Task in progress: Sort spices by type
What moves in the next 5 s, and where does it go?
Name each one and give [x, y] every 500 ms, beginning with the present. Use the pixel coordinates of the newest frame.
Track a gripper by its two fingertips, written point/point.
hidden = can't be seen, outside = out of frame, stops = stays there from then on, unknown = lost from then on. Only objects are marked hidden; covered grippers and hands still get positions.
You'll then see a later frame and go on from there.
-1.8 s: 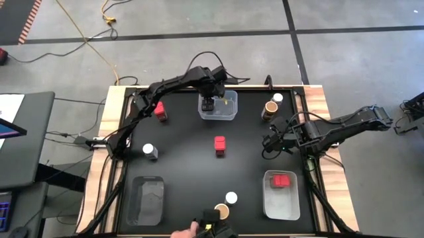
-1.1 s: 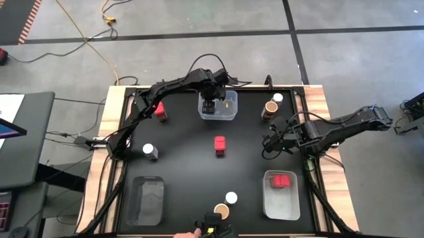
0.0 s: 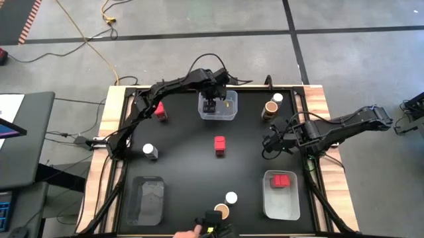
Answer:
robot's left gripper: [213, 94]/[213, 103] [213, 91]/[212, 101] [212, 90]/[212, 100] [210, 93]/[214, 102] [227, 118]/[230, 128] [238, 136]/[241, 147] [229, 142]/[230, 153] [195, 139]/[197, 150] [182, 140]/[183, 150] stops
robot's right gripper: [263, 135]/[274, 126] [263, 135]/[275, 126] [263, 135]/[275, 126] [263, 136]/[274, 127] [262, 136]/[274, 127] [262, 139]/[274, 130] [261, 140]/[272, 132] [259, 130]/[272, 127] [258, 118]/[272, 115] [266, 117]/[282, 113] [267, 106]/[281, 104]

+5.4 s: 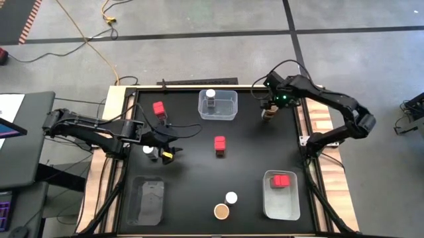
gold-lidded spice jar: [269, 111] [267, 111] [266, 110] [266, 110] hidden hidden hidden hidden hidden [210, 173] [210, 173]
robot's left gripper: [181, 138]/[183, 149] [181, 136]/[183, 147] [181, 136]/[183, 147] [181, 137]/[183, 148] [182, 140]/[183, 151] [178, 145]/[178, 156] [178, 149]/[177, 160] [178, 149]/[177, 161] [178, 149]/[177, 161] [178, 149]/[177, 161] [190, 148]/[192, 160]
robot's right gripper: [267, 108]/[281, 107] [262, 109]/[276, 108] [260, 111]/[272, 110] [259, 112]/[270, 111] [240, 122]/[250, 118] [204, 154]/[213, 145] [204, 175]/[213, 165] [206, 177]/[218, 165] [207, 174]/[219, 162] [224, 155]/[238, 143] [251, 149]/[264, 142]

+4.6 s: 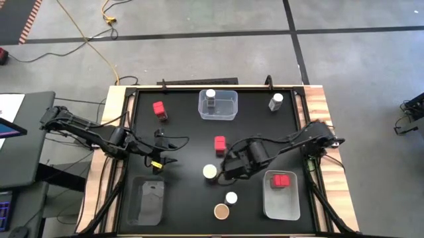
robot's left gripper: [178, 149]/[178, 160] [194, 147]/[197, 158] [208, 151]/[216, 160] [212, 156]/[218, 167] [215, 165]/[219, 176] [212, 169]/[215, 180] [212, 166]/[216, 177] [213, 161]/[218, 172] [215, 159]/[222, 172] [211, 159]/[219, 172] [204, 164]/[212, 177]
robot's right gripper: [232, 153]/[246, 142] [256, 148]/[269, 141] [264, 146]/[275, 138] [265, 149]/[275, 139] stops

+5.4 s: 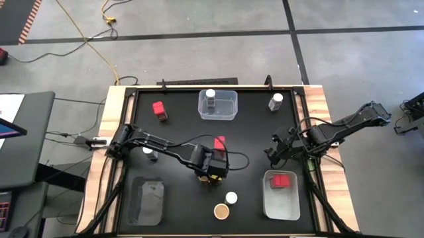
gold-lidded spice jar: [206, 177] [206, 177] [204, 177] [194, 180] [176, 185] [150, 191] [143, 194] [143, 194] [143, 191] [142, 187] [142, 186]
robot's left gripper: [203, 167]/[211, 181] [201, 170]/[209, 183] [203, 172]/[209, 182] [195, 168]/[200, 180] [174, 170]/[177, 184] [150, 182]/[151, 197] [141, 183]/[141, 197] [142, 185]/[141, 199] [142, 183]/[141, 196] [143, 181]/[143, 194] [143, 181]/[143, 193]

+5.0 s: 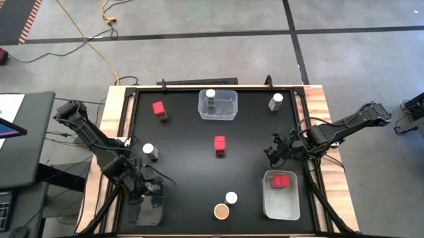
robot's left gripper: [143, 181]/[143, 193] [143, 180]/[143, 193] [142, 181]/[142, 194] [142, 180]/[142, 195] [142, 181]/[142, 197] [138, 179]/[139, 195] [137, 179]/[140, 194] [137, 179]/[140, 194] [136, 178]/[138, 194] [131, 173]/[133, 189] [144, 165]/[137, 181]

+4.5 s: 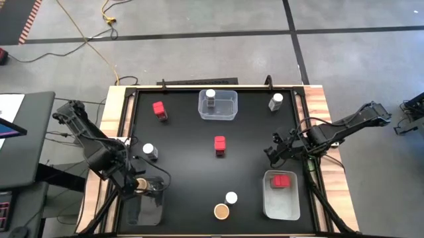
robot's left gripper: [131, 173]/[133, 189] [144, 165]/[137, 181] [169, 150]/[166, 167] [173, 142]/[173, 157] [171, 135]/[173, 149] [170, 129]/[174, 142] [170, 126]/[175, 139] stops
robot's right gripper: [264, 151]/[274, 141] [263, 149]/[274, 142] [262, 146]/[273, 140] [250, 122]/[261, 116] [257, 99]/[266, 89] [260, 100]/[263, 88] [270, 106]/[270, 95] [276, 106]/[273, 95] [280, 105]/[276, 95] [280, 106]/[277, 95] [281, 105]/[279, 98]

